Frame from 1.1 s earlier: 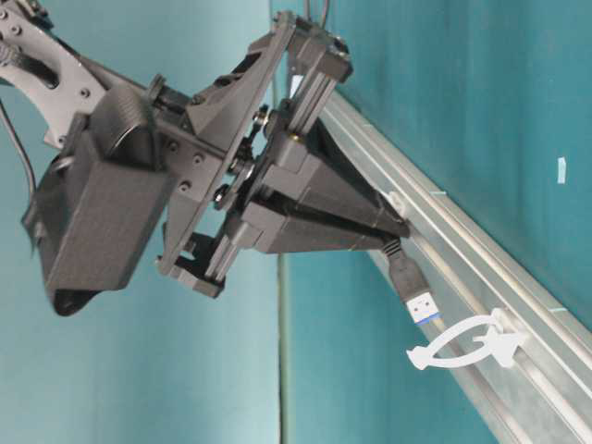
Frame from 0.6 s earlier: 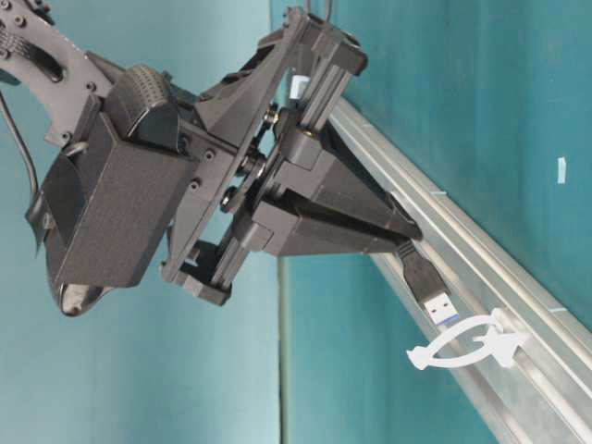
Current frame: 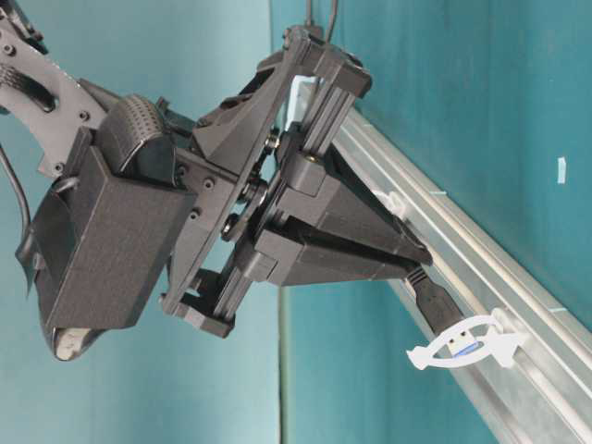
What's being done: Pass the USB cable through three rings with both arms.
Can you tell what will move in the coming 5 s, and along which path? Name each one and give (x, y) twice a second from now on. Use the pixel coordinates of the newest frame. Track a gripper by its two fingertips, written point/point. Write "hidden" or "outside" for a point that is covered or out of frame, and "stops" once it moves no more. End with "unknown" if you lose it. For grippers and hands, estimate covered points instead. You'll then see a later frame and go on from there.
black USB cable: (433, 302) (444, 329) (453, 352) (456, 351) (458, 347) (458, 343) (459, 341) (461, 340) (457, 339) (446, 336) (434, 332)
left gripper: (432, 262)/(417, 272) (442, 285)/(426, 296) (451, 305)/(434, 317) (455, 304)/(437, 316) (458, 301)/(440, 313) (459, 299)/(442, 311) (460, 298)/(444, 310) (462, 297)/(445, 309) (459, 292)/(435, 313) (451, 282)/(406, 327) (442, 272)/(376, 341)
right gripper: outside outside outside (403, 419)/(426, 427) (454, 385)/(475, 398) (496, 356)/(517, 374) (500, 352)/(521, 372) (500, 352)/(522, 372) (500, 352)/(522, 372) outside outside

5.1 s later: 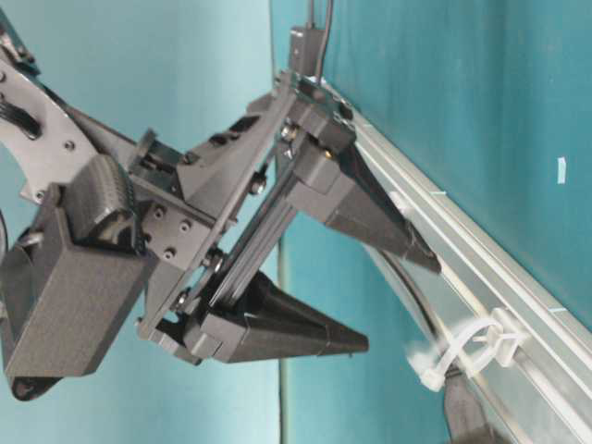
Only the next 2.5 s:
black USB cable: (431, 331) (430, 327) (430, 323) (426, 316) (420, 306) (419, 304)
left gripper: (440, 269)/(368, 344) (430, 263)/(359, 338) (420, 258)/(349, 332) (413, 248)/(343, 323) (412, 233)/(342, 309) (413, 228)/(344, 306)

